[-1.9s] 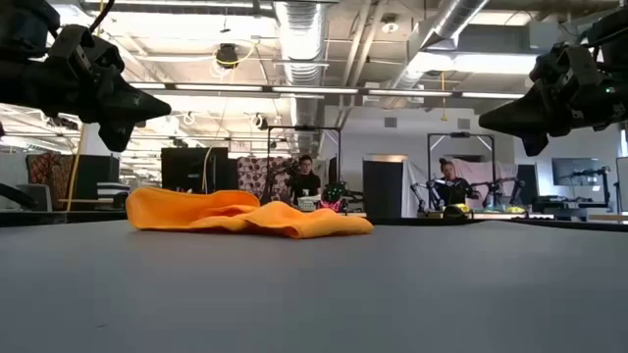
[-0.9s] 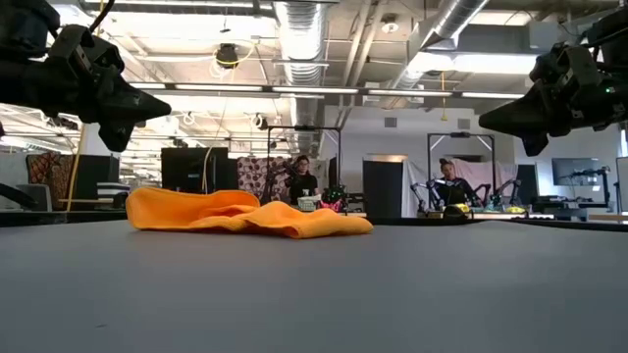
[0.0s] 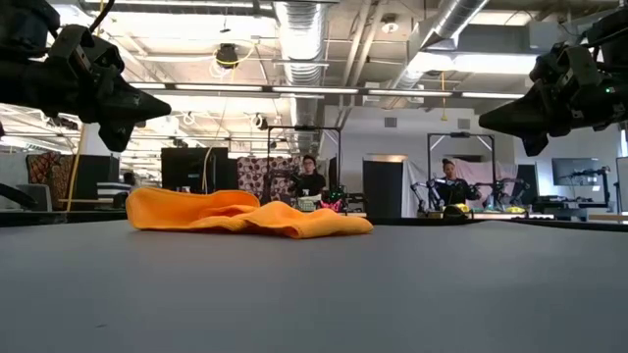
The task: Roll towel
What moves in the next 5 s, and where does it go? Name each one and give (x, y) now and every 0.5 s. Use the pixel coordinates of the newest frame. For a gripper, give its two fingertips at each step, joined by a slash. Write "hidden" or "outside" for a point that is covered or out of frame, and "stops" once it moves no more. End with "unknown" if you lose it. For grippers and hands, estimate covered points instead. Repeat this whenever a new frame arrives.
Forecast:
orange towel: (241, 214) (241, 214) (241, 214) (241, 214) (241, 214) (240, 213) (237, 211) (246, 199) (257, 187) stops
robot's left gripper: (167, 107)/(167, 107) (168, 107)/(168, 107) (166, 108)/(166, 108) (195, 82)/(195, 82) (242, 135)/(243, 135) (248, 175)/(252, 181) (228, 193)/(230, 198) (270, 130)/(270, 130) (269, 113)/(269, 113) stops
robot's right gripper: (481, 125)/(480, 129) (481, 125)/(480, 129) (481, 125)/(480, 129) (473, 92)/(473, 97) (458, 88)/(457, 94) (408, 63)/(408, 68) (346, 59)/(347, 64) (330, 86)/(332, 90) (288, 98)/(299, 116) (261, 137)/(282, 151) (263, 134)/(271, 141)

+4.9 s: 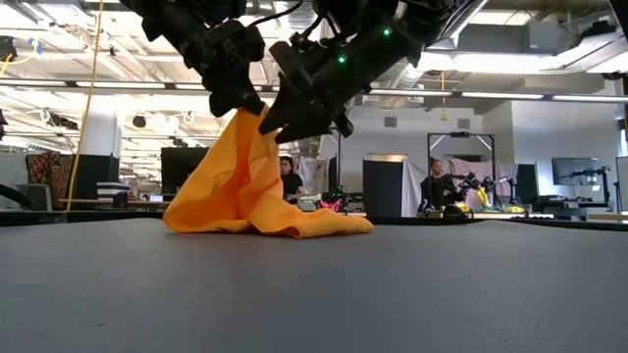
orange towel: (252, 189) (252, 189) (252, 189) (252, 190) (256, 190) (278, 189) (299, 187) (303, 192) stops
robot's left gripper: (266, 114)/(266, 114) (266, 113)/(266, 113) (267, 113)/(267, 113) (266, 117)/(266, 117) (265, 117)/(265, 117) (263, 119)/(264, 117) (254, 149)/(255, 143) (277, 196)/(268, 200) (301, 213)/(299, 219) (300, 219)/(299, 224) (303, 221)/(304, 225)
robot's right gripper: (263, 131)/(277, 141) (253, 122)/(256, 126) (251, 122)/(269, 139) (247, 143)/(267, 158) (247, 141)/(252, 147) (313, 121)/(313, 121) (400, 115)/(400, 115) (397, 133)/(397, 134) stops

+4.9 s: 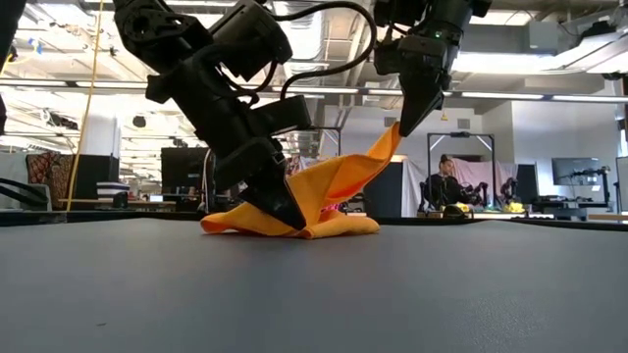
orange towel: (306, 194) (306, 196) (307, 149) (308, 90) (301, 113) (292, 157) (282, 200) (279, 210) (277, 212) stops
robot's left gripper: (304, 221)/(304, 224) (299, 230)/(299, 230) (290, 97)/(290, 97) outside outside outside (223, 117)/(223, 117) (188, 161)/(188, 161) (146, 197)/(146, 197) (151, 171)/(155, 169) (202, 150)/(209, 145)
robot's right gripper: (402, 134)/(402, 134) (401, 133)/(401, 134) (404, 123)/(404, 124) outside outside outside (357, 151)/(357, 152) (322, 156)/(322, 156) (304, 160)/(304, 160) (275, 144)/(276, 144) (277, 145)/(278, 146)

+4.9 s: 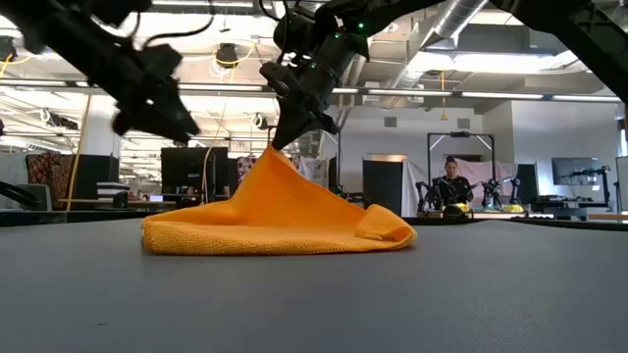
orange towel: (275, 214) (275, 214) (275, 214) (275, 213) (275, 212) (274, 219) (251, 227) (227, 228) (221, 228) (244, 227) (264, 225)
robot's left gripper: (193, 139)/(201, 133) (219, 187)/(225, 187) (226, 188)/(227, 191) (242, 195)/(242, 197) (238, 190)/(238, 190) (232, 193)/(232, 193) (204, 200)/(204, 200) (163, 219)/(163, 219) (160, 221)/(160, 221) (164, 221)/(164, 221) (193, 216)/(193, 216)
robot's right gripper: (278, 146)/(279, 146) (276, 144)/(276, 145) (275, 144)/(276, 145) (276, 144)/(277, 145) (275, 144)/(275, 144) (213, 84)/(217, 90) (330, 96)/(333, 107) (327, 125)/(328, 142) (340, 229)/(341, 231) (398, 251)/(399, 251) (410, 184)/(410, 184)

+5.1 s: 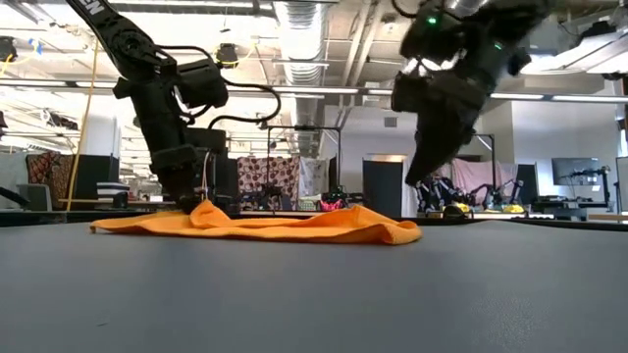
orange towel: (265, 225) (265, 226) (280, 227) (282, 227) (282, 227) (284, 227) (286, 227) (286, 227) (281, 223) (276, 220) (281, 225)
robot's left gripper: (195, 216)/(195, 216) (173, 230)/(173, 230) (181, 228)/(181, 228) (186, 227)/(186, 227) (186, 227)/(186, 227) (186, 227)/(186, 227) (186, 227)/(186, 227) (187, 227)/(187, 227) (183, 224)/(183, 224) (193, 187)/(196, 187) (183, 189)/(182, 187)
robot's right gripper: (408, 186)/(408, 187) (402, 256)/(402, 256) (426, 200)/(426, 200) (435, 193)/(432, 198) (410, 217)/(406, 225) (444, 255)/(443, 256) (475, 230)/(475, 230) (443, 209)/(443, 210) (430, 214)/(430, 218) (449, 216)/(450, 219) (458, 185)/(460, 188)

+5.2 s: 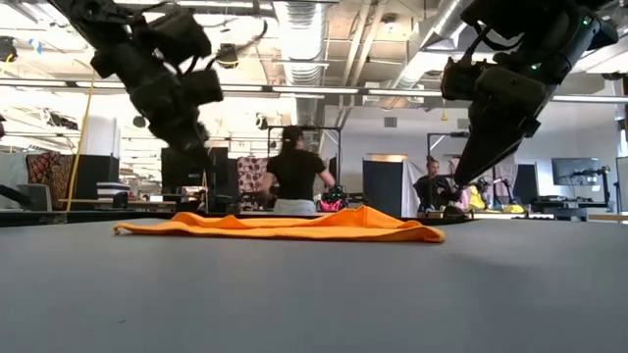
orange towel: (283, 227) (283, 227) (282, 225) (280, 223) (277, 219) (268, 209) stops
robot's left gripper: (215, 169)/(212, 165) (227, 204)/(223, 206) (238, 223)/(234, 228) (237, 216)/(237, 216) (244, 180)/(244, 180) (222, 155)/(222, 155) (222, 159)/(222, 159) stops
robot's right gripper: (455, 179)/(457, 183) (450, 180)/(452, 183) (449, 181)/(452, 184) (412, 166)/(419, 170) (378, 179)/(393, 186) (355, 200)/(372, 201) (350, 220)/(366, 218) (369, 212)/(369, 212) (368, 191)/(372, 191) (368, 211)/(392, 211) (364, 210)/(391, 210)

